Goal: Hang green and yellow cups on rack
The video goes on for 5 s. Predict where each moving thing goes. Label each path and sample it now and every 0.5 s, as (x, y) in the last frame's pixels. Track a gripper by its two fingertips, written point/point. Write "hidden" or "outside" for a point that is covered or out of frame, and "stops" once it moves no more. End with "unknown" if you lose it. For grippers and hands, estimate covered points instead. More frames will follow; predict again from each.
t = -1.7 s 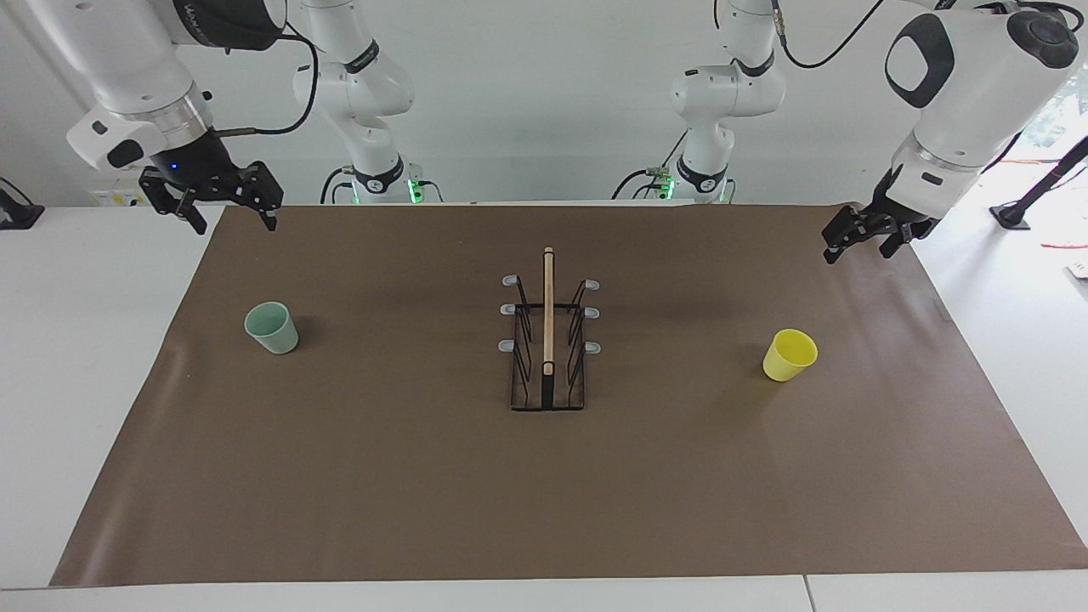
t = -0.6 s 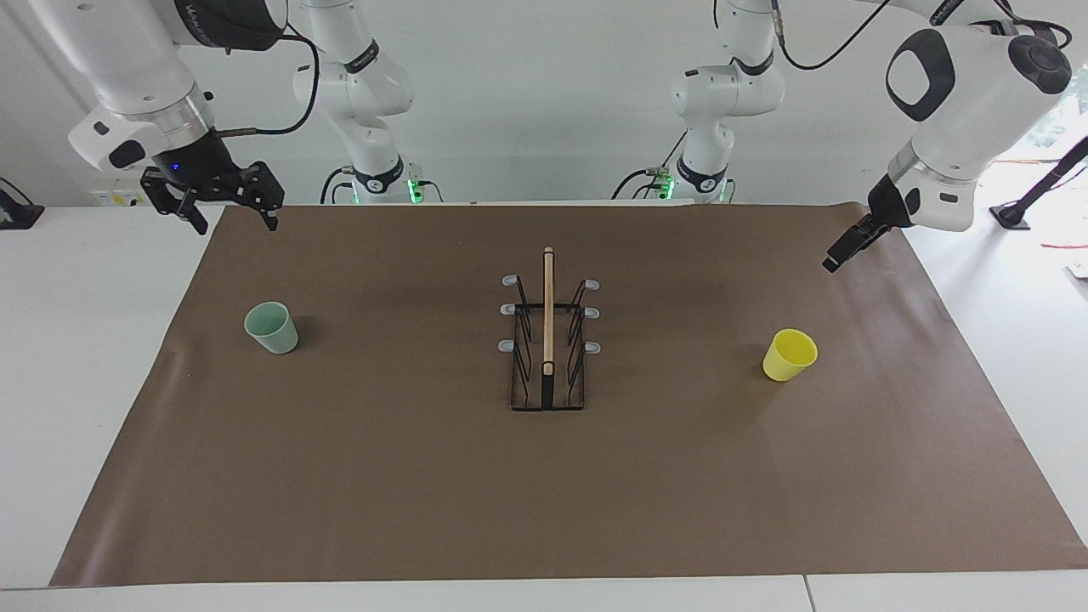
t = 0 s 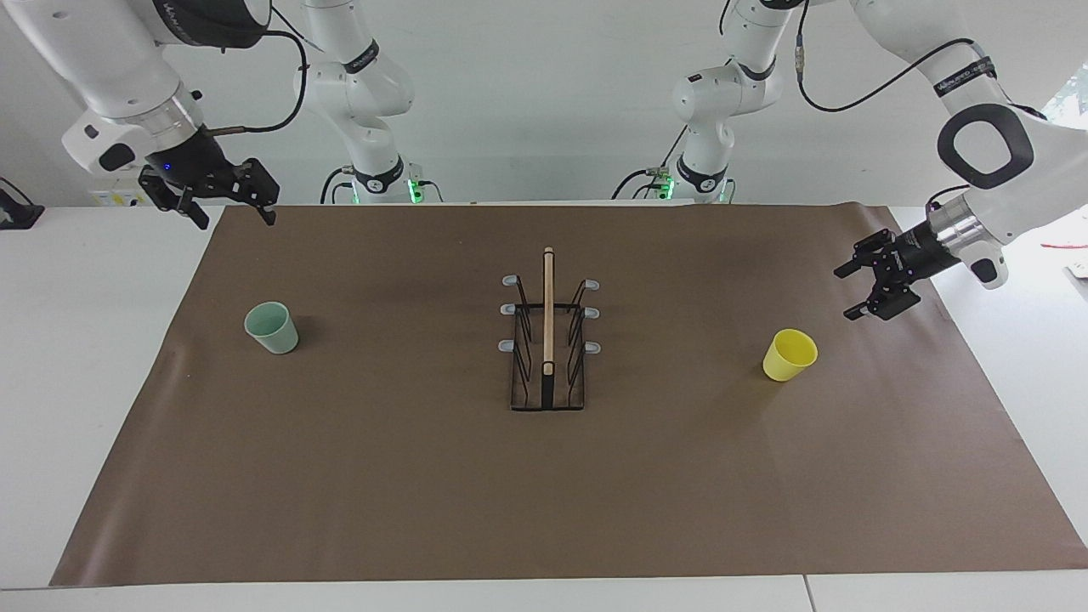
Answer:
yellow cup: (789, 355) (789, 355) (789, 355) (789, 355) (789, 355) (789, 355) (792, 356) (790, 347) (755, 315) (688, 299) (653, 285)
robot's left gripper: (850, 314)/(840, 276) (853, 324)/(834, 284) (859, 347)/(834, 307) (833, 368)/(804, 330) (820, 375)/(787, 340) (804, 382)/(770, 349) (790, 384)/(765, 360) (804, 382)/(778, 358) (769, 349)/(758, 323) (693, 331)/(700, 306) (662, 308)/(670, 285)
robot's right gripper: (206, 224)/(268, 221) (244, 293)/(306, 288) (274, 339)/(329, 329) (312, 337)/(345, 309) (313, 342)/(326, 305) (302, 354)/(305, 316) (295, 353)/(300, 316) (284, 356)/(288, 319) (272, 356)/(277, 319) stops

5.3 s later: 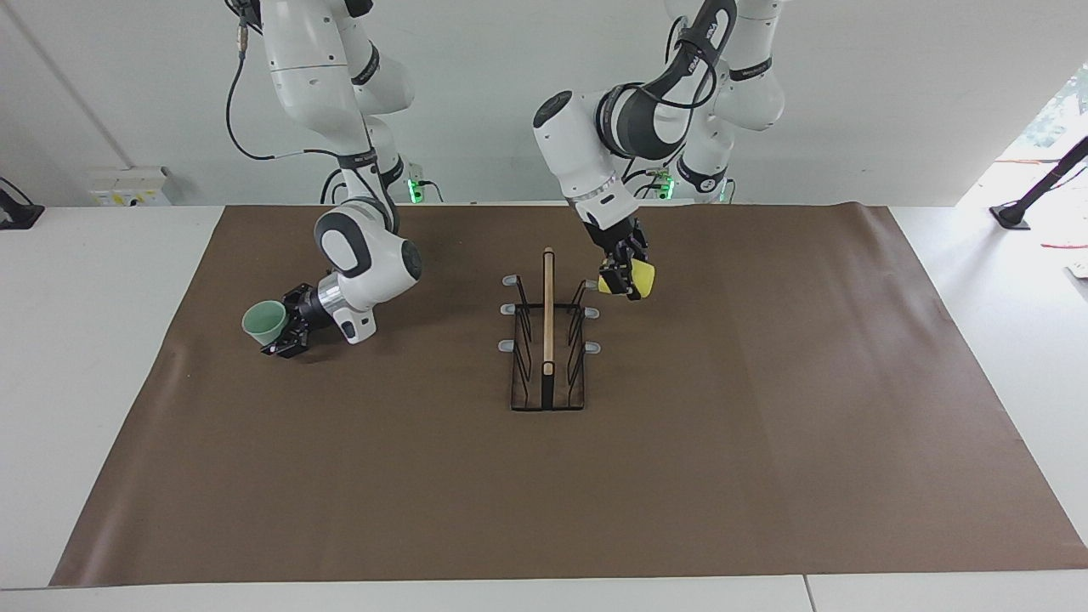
green cup: (269, 325) (258, 321) (232, 323) (205, 325) (240, 332) (275, 316) (341, 270) (395, 250) (447, 245) (492, 247) (506, 255)
yellow cup: (627, 277) (615, 275) (603, 277) (598, 275) (591, 278) (585, 299) stops
robot's left gripper: (637, 301)/(646, 279) (624, 297)/(634, 276) (614, 299)/(624, 278) (607, 297)/(618, 276) (602, 297)/(613, 276) (594, 298)/(611, 269) (644, 305)/(671, 272) (718, 315)/(757, 292) (790, 303)/(835, 290) (840, 255)/(892, 248) (841, 241)/(894, 237)
robot's right gripper: (264, 352)/(269, 322) (252, 346)/(258, 319) (227, 352)/(244, 327) (190, 343)/(222, 323) (216, 348)/(252, 332) (262, 329)/(296, 310) (342, 288)/(370, 261) (401, 272)/(418, 234) (462, 273)/(476, 233) (509, 270)/(524, 234) (511, 281)/(528, 249)

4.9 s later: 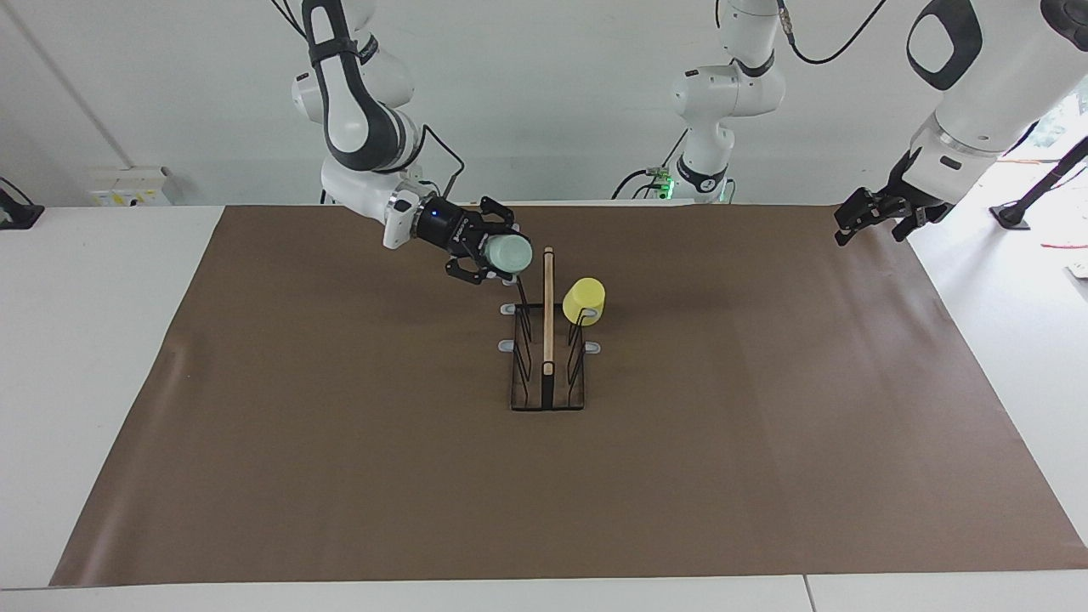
green cup: (507, 253) (506, 260) (510, 262) (516, 267) (510, 282) (509, 290) stops
robot's right gripper: (514, 277)/(531, 244) (513, 285)/(529, 253) (517, 285)/(533, 253) (525, 287)/(539, 255) (516, 302)/(529, 272) (515, 309)/(527, 279) (508, 312)/(525, 272) (478, 299)/(497, 254) (409, 300)/(425, 255) (359, 298)/(381, 248) (310, 278)/(350, 236)

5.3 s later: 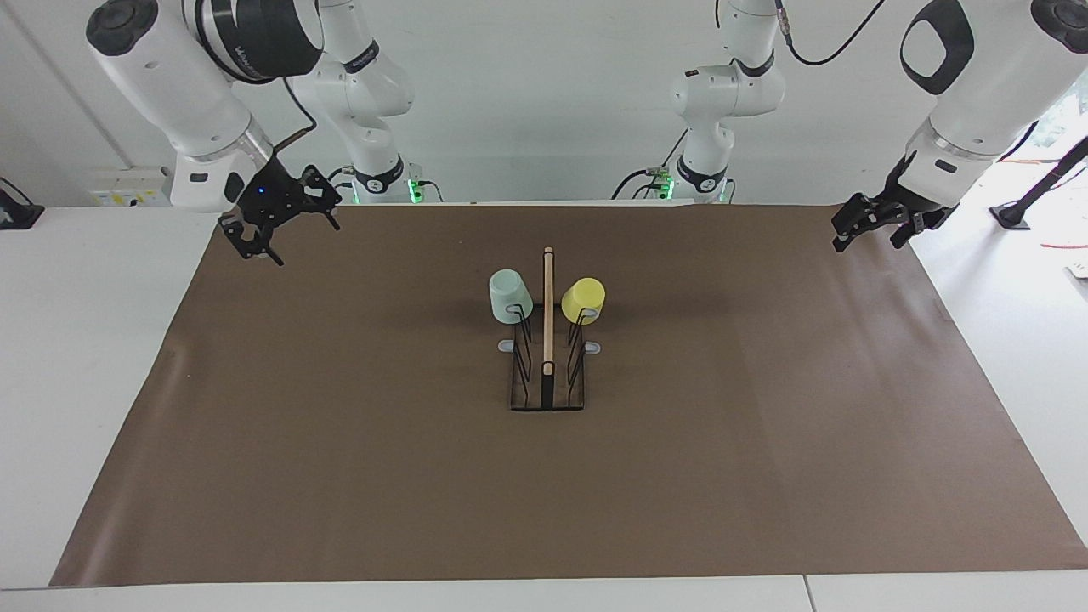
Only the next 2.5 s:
robot's right gripper: (282, 260)/(333, 228) (247, 219)/(309, 204) (226, 219)/(290, 214) (202, 222)/(266, 221) stops

